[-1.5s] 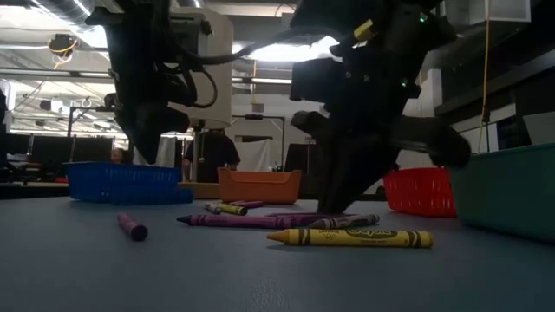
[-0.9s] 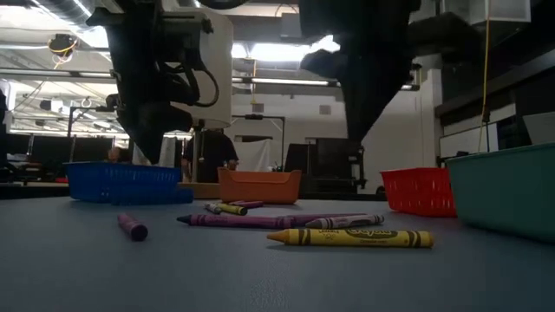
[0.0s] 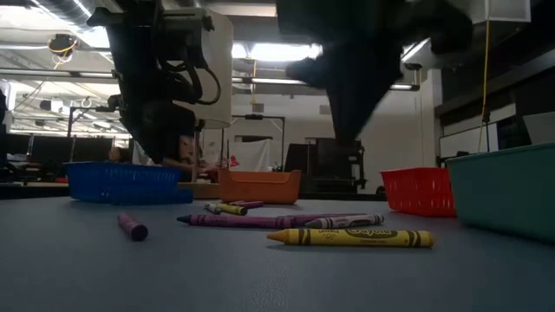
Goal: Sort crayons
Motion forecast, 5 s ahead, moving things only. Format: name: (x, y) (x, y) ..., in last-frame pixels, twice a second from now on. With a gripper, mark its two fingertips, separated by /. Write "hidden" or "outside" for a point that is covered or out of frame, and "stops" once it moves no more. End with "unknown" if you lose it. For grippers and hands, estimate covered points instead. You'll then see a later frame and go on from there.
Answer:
purple crayon: (323, 218) (312, 217) (302, 216) (299, 216) (290, 216) (293, 216) (293, 216) (294, 216) (297, 216) (299, 216) (302, 217)
robot's right gripper: (344, 144)/(343, 144) (357, 216)/(340, 212) (325, 216)/(311, 209) (320, 214)/(306, 207) (300, 212)/(289, 204) (317, 216)/(302, 211) (308, 214)/(295, 208) (312, 215)/(298, 210) (320, 216)/(306, 211) (331, 218)/(315, 213) (319, 217)/(305, 212)

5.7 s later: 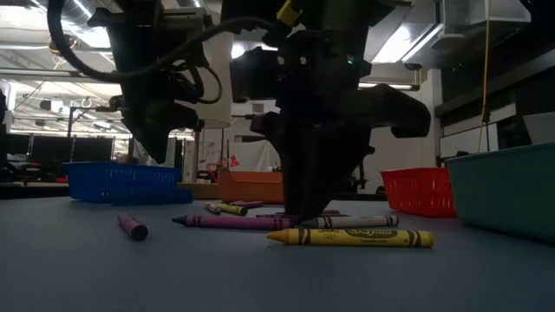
purple crayon: (302, 217) (302, 217) (316, 204) (348, 174) (373, 149) hidden hidden hidden hidden hidden hidden
robot's left gripper: (157, 160)/(162, 163) (157, 160)/(162, 163) (157, 160)/(162, 163) (160, 160)/(165, 162) (162, 159)/(167, 162) (167, 159)/(172, 162) (205, 142)/(212, 141) (235, 121)/(243, 115) (217, 162)/(228, 156) (212, 198)/(224, 194) (199, 215)/(210, 213)
robot's right gripper: (306, 220)/(292, 215) (303, 227)/(291, 222) (310, 221)/(306, 219) (357, 186)/(354, 185) (377, 144)/(376, 144) (424, 122)/(423, 122) (443, 155)/(442, 154) (449, 161)/(436, 155) (447, 162)/(434, 156) (443, 162)/(430, 156) (439, 162)/(426, 156)

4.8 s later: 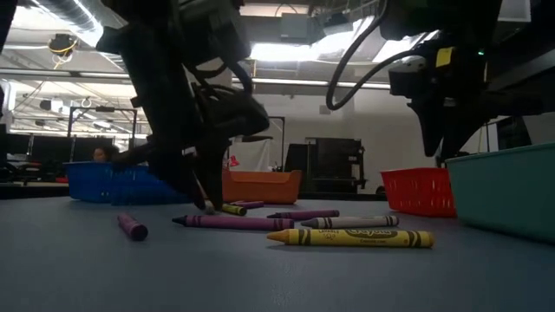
gray crayon: (209, 207) (207, 207) (205, 207) (216, 184) (253, 153) (249, 154) (247, 155) hidden hidden hidden hidden
purple crayon: (248, 205) (255, 206) (262, 206) stops
robot's left gripper: (206, 211)/(218, 208) (193, 217)/(201, 216) (195, 217)/(196, 217) (213, 189)/(213, 189) (258, 150)/(258, 150) (247, 157)/(247, 157) (246, 157)/(248, 157) (246, 148)/(252, 150) (246, 88)/(251, 86) (208, 57)/(210, 51) (202, 42)/(203, 36)
robot's right gripper: (443, 162)/(430, 156) (440, 163)/(427, 157) (440, 163)/(427, 157) (440, 163)/(427, 157) (433, 163)/(421, 157) (433, 163)/(420, 157) (433, 163)/(420, 157) (423, 159)/(409, 153) (350, 112)/(339, 107) (300, 140)/(292, 136) (274, 186)/(268, 181)

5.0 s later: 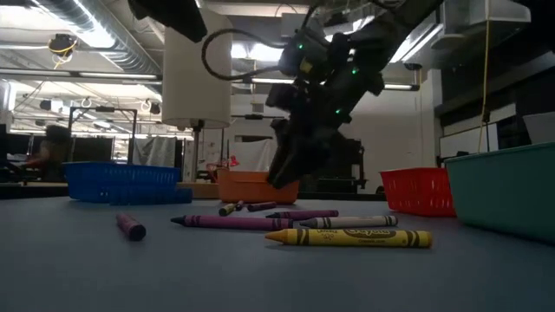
yellow crayon: (227, 209) (227, 209) (227, 209) (225, 209) (187, 209) (159, 208) (146, 207) stops
purple crayon: (262, 206) (262, 206) (266, 206) (265, 206) (265, 205) (316, 167) (382, 127) (439, 129) hidden hidden hidden
purple crayon: (239, 205) (239, 205) (239, 205) (236, 205) (225, 205) stops
robot's left gripper: (202, 42)/(203, 36) (205, 42)/(208, 36) (205, 42)/(208, 36) (206, 42)/(208, 36) (207, 42)/(209, 36) (206, 42)/(209, 36) (204, 44)/(207, 38) (183, 59)/(189, 54) (187, 64)/(195, 58) (183, 72)/(192, 67) (156, 129)/(167, 128)
robot's right gripper: (274, 186)/(268, 181) (271, 214)/(264, 208) (281, 222)/(275, 217) (281, 223)/(277, 220) (280, 219)/(279, 218) (327, 169)/(325, 169) (392, 123)/(389, 123) (463, 129)/(460, 129) (476, 143)/(472, 143) (475, 144)/(460, 143) (474, 144)/(459, 143)

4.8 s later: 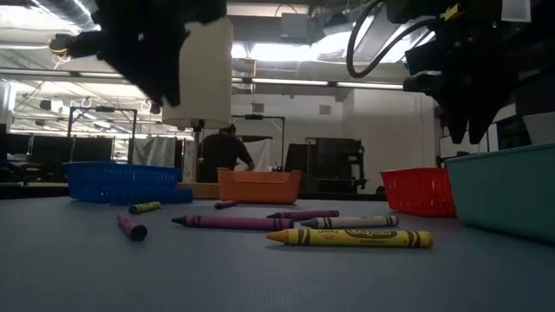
yellow crayon: (145, 207) (145, 207) (145, 207) (145, 207) (145, 207) (145, 207) (145, 197) (145, 184) (144, 152) (146, 117) (152, 120)
robot's left gripper: (164, 109)/(175, 107) (149, 151)/(162, 152) (135, 182)/(149, 184) (127, 205)/(141, 209) (118, 211)/(133, 215) (123, 213)/(130, 215) (125, 214)/(128, 215) (124, 209)/(127, 210) (134, 150)/(136, 151) (123, 111)/(125, 112) (141, 118)/(143, 119)
robot's right gripper: (475, 144)/(460, 143) (474, 144)/(459, 143) (474, 144)/(459, 143) (473, 144)/(458, 143) (471, 144)/(456, 143) (471, 144)/(456, 143) (471, 144)/(456, 143) (471, 144)/(456, 143) (471, 144)/(456, 143) (471, 144)/(456, 143) (446, 142)/(433, 141)

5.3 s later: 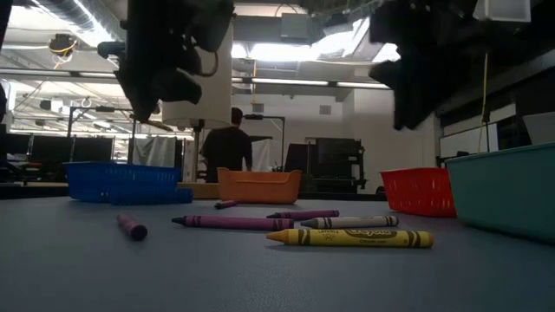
gray crayon: (349, 222) (349, 222) (349, 222) (349, 222) (349, 222) (350, 222) (346, 218) (318, 188) (271, 141) (268, 140) (264, 139)
robot's left gripper: (138, 120)/(140, 121) (98, 145)/(102, 150) (115, 158)/(120, 163) (121, 160)/(128, 165) (124, 162)/(130, 166) (127, 163)/(133, 167) (124, 162)/(130, 166) (131, 150)/(137, 155) (135, 120)/(140, 124) (67, 118)/(70, 119) outside
robot's right gripper: (412, 130)/(401, 131) (355, 75)/(344, 81) (360, 107)/(350, 116) (383, 160)/(368, 162) (377, 224)/(364, 218) (379, 235)/(367, 231) (374, 234)/(372, 233) (340, 193)/(338, 192) (299, 147)/(298, 147) (290, 151)/(289, 151) (275, 141)/(276, 141)

